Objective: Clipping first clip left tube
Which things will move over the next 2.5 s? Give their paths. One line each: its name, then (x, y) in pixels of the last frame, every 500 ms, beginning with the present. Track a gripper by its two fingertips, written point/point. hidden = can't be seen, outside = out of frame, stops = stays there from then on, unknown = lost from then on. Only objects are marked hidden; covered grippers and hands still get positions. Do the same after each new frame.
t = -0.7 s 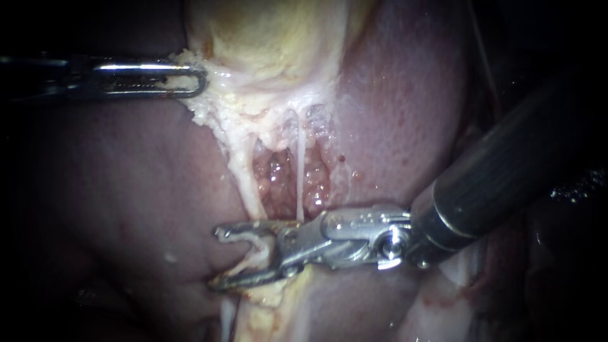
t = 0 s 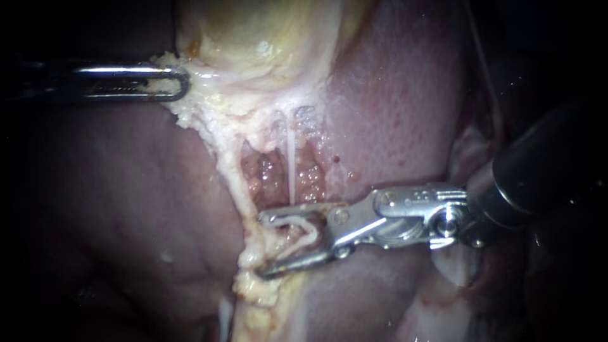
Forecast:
white surgical clip: (293, 237) (289, 231) (270, 244) (247, 248) (237, 250) (233, 268)
thick white tissue tube: (237, 188) (237, 190) (234, 192) (230, 193) (227, 194) (222, 206)
right gripper: (259, 217)/(258, 275) (256, 209)/(255, 264) (236, 223)/(236, 277) (211, 228)/(212, 278) (202, 231)/(200, 277) (197, 250)/(197, 298)

